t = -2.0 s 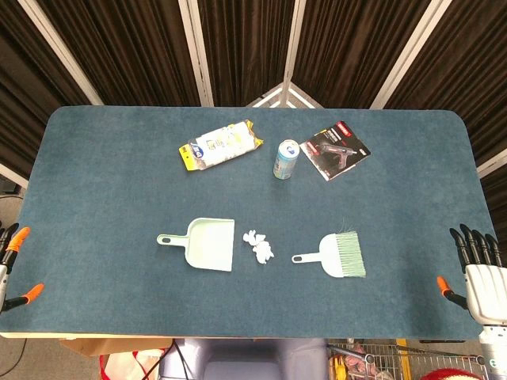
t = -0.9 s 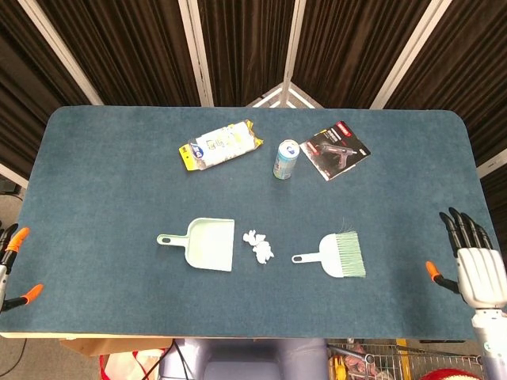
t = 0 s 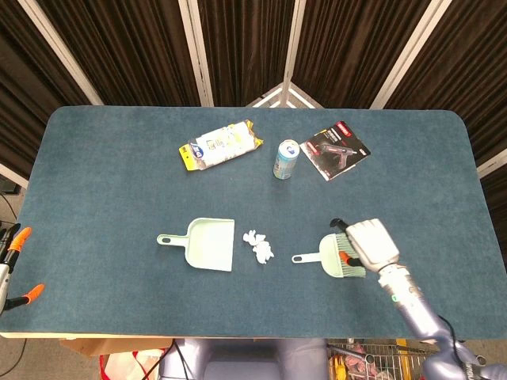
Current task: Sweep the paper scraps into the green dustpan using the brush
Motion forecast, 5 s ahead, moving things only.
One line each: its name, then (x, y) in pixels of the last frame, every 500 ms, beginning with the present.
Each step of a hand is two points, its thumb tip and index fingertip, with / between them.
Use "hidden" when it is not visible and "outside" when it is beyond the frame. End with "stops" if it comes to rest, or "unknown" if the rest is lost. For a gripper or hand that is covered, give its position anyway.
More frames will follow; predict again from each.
light green hand brush: (336, 255) (336, 255) (336, 255) (337, 256) (328, 248) (325, 237) (329, 229) (331, 230) (336, 231) (335, 233) (324, 240)
left robot hand: (44, 285)/(30, 228) (44, 286)/(32, 229) (44, 286)/(32, 229) (44, 285)/(32, 228) (45, 280)/(35, 223) (63, 256)/(60, 200) (106, 233)/(112, 194) (148, 245)/(154, 219) (165, 253)/(170, 227) (176, 251)/(181, 232) (181, 250)/(186, 232)
right robot hand: (341, 253)/(331, 225) (318, 264)/(311, 243) (318, 268)/(313, 250) (316, 265)/(313, 253) (310, 254)/(308, 241) (314, 239)/(313, 226) (322, 229)/(321, 215) (326, 230)/(324, 217) (331, 230)/(331, 219) (332, 231)/(332, 219) (321, 238)/(320, 225)

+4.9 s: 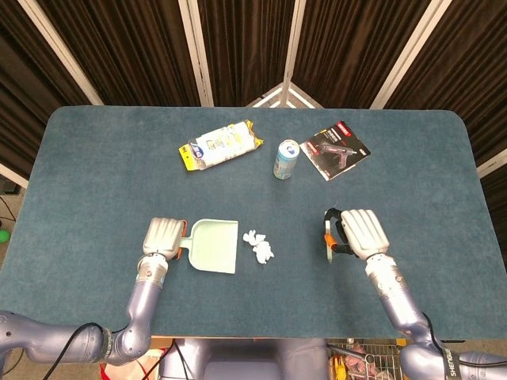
light green dustpan: (208, 245) (212, 245) (219, 246) (228, 247) (230, 250) stops
light green hand brush: (330, 237) (302, 249) (267, 256) (253, 265) (281, 253) (267, 259) (249, 265) (247, 257) (269, 247) (333, 222) (388, 227)
crumpled white paper scraps: (259, 247) (259, 247) (256, 248) (242, 255) (245, 257) (248, 258) (236, 259) stops
left robot hand: (180, 250)/(185, 232) (185, 249)/(190, 231) (193, 250)/(197, 233) (202, 252)/(207, 235) (204, 254)/(209, 236) (208, 256)/(212, 239) (209, 256)/(213, 239) (207, 260)/(212, 234) (199, 253)/(202, 212) (154, 226)/(153, 182) (113, 240)/(110, 185)
right robot hand: (326, 235)/(326, 222) (299, 245)/(298, 231) (267, 248)/(265, 236) (255, 256)/(253, 243) (278, 245)/(279, 230) (262, 252)/(262, 238) (246, 255)/(246, 242) (247, 247)/(246, 235) (268, 238)/(267, 226) (330, 218)/(332, 205) (383, 225)/(384, 212)

